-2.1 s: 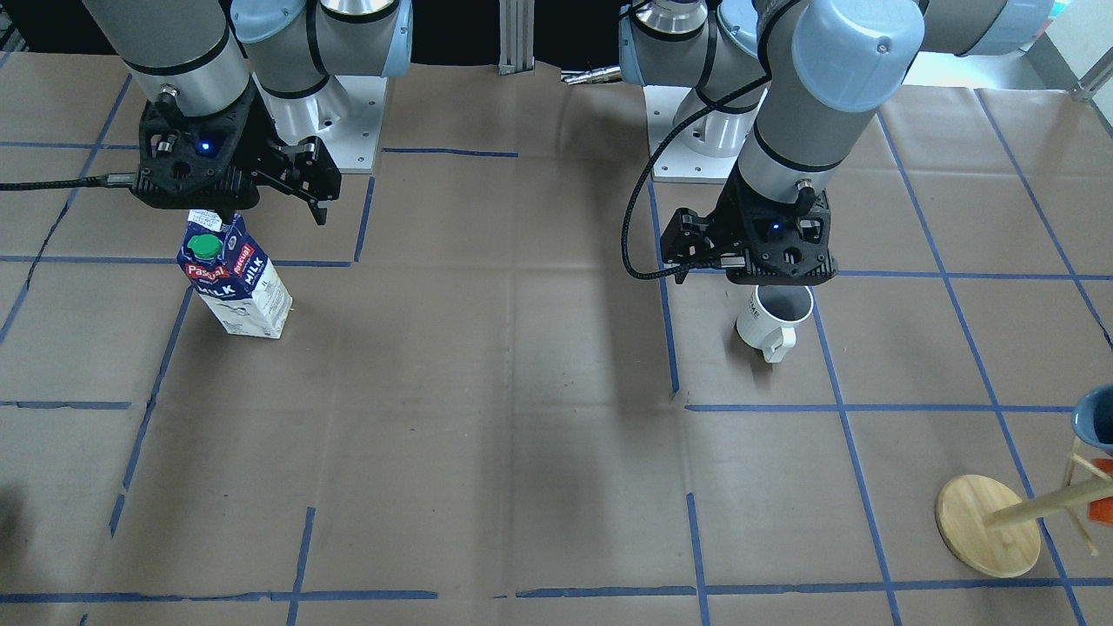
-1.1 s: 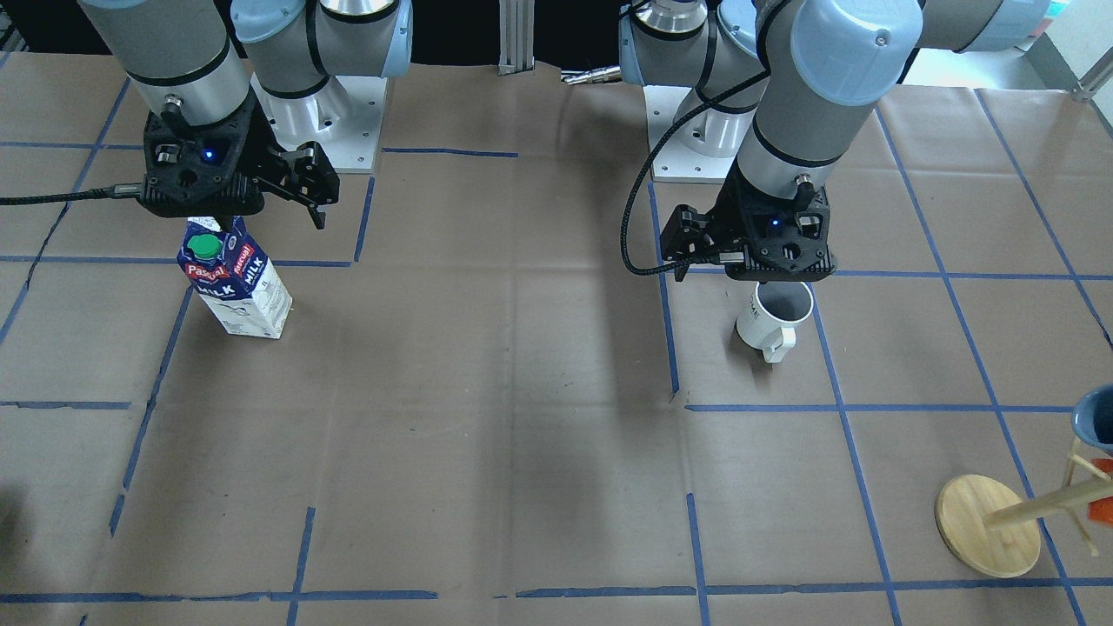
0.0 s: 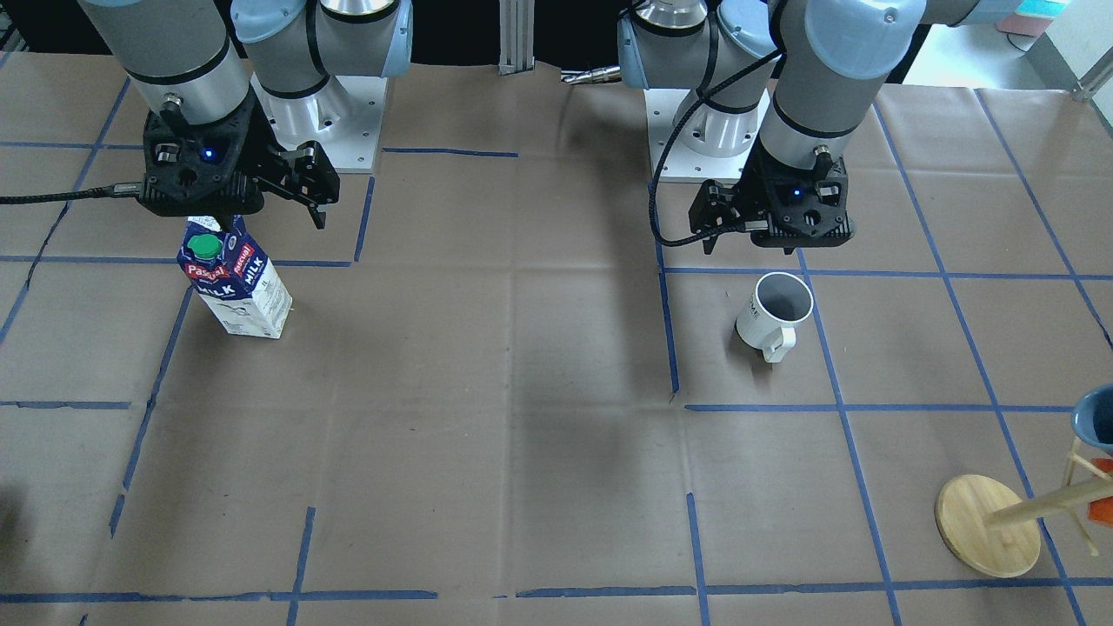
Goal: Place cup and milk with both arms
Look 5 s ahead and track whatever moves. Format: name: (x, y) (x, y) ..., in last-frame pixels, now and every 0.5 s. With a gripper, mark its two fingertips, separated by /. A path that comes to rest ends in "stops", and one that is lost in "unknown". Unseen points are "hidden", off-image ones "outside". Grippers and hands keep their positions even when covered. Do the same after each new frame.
white mug: (774, 317) (774, 317) (774, 317) (774, 317) (774, 317) (774, 317) (762, 333) (730, 361) (655, 419) (595, 482) (562, 504)
robot's left gripper: (780, 247)/(708, 247) (820, 273)/(751, 267) (853, 279)/(790, 273) (839, 293)/(782, 287) (835, 303)/(784, 299) (811, 303)/(791, 302) (809, 310)/(807, 310) (766, 348)/(763, 348) (677, 417)/(674, 417) (618, 494)/(615, 494) (593, 502)/(590, 502)

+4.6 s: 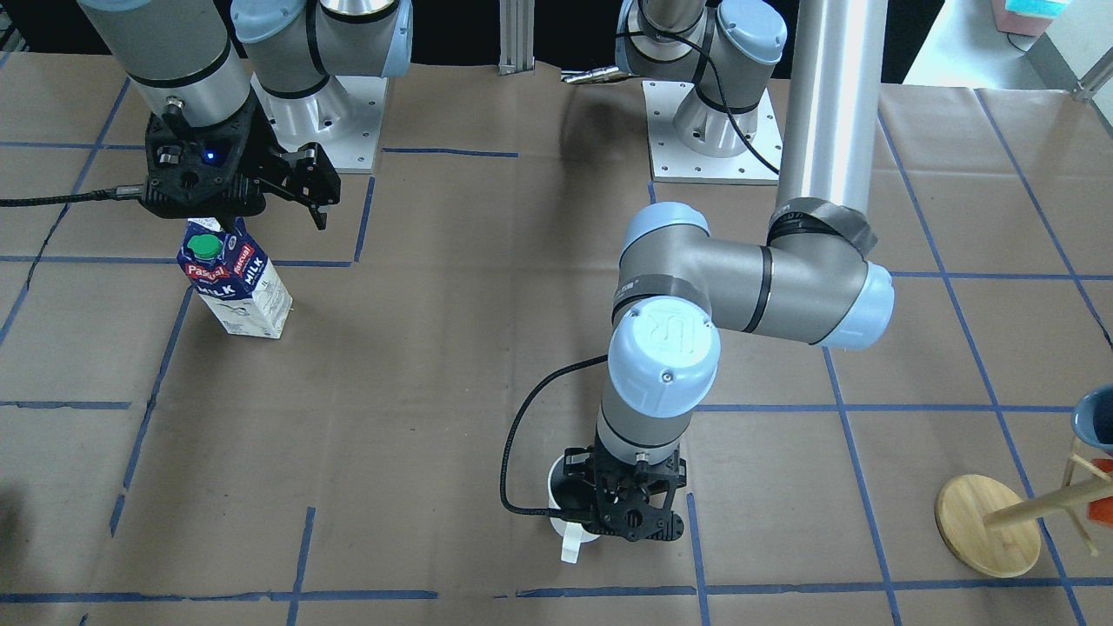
white mug: (579, 499) (556, 505) (549, 506) stops
blue and white milk carton with green cap: (237, 282) (237, 282) (237, 282) (237, 282) (237, 282) (237, 282) (237, 282) (237, 282) (220, 285) (195, 289) (171, 294)
robot's left gripper: (610, 500)/(607, 500) (591, 503)/(588, 502) (587, 501)/(584, 501) (582, 498)/(576, 498) (607, 485)/(561, 485) (690, 362)/(609, 360) (753, 224)/(675, 226) (750, 222)/(675, 223) (752, 201)/(676, 201) (739, 176)/(663, 172) (750, 169)/(674, 168)
robot's right gripper: (321, 228)/(238, 231) (320, 228)/(237, 231) (311, 226)/(227, 230) (257, 211)/(176, 214) (226, 217)/(145, 220) (228, 230)/(151, 230) (240, 255)/(167, 252) (255, 259)/(187, 256) (257, 259)/(192, 256) (243, 262)/(205, 260) (193, 260)/(151, 258)

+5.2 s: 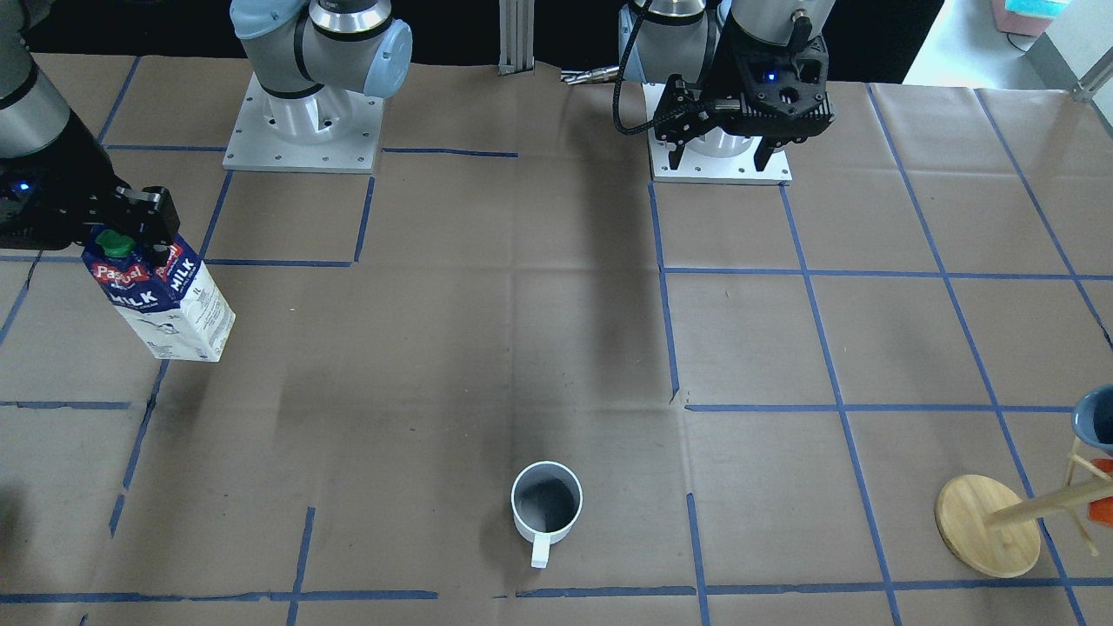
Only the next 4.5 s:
blue and white milk carton with green cap: (162, 296) (254, 359) (346, 422) (409, 464) (440, 481) (464, 494) stops
robot's right gripper: (168, 265)/(123, 263) (187, 319)/(134, 321) (386, 418)/(333, 422) (472, 437)/(427, 441) (483, 458)/(440, 460) (487, 478)/(443, 477) (496, 483)/(413, 479) (439, 429)/(349, 434) (350, 314)/(259, 316) (309, 240)/(221, 236)

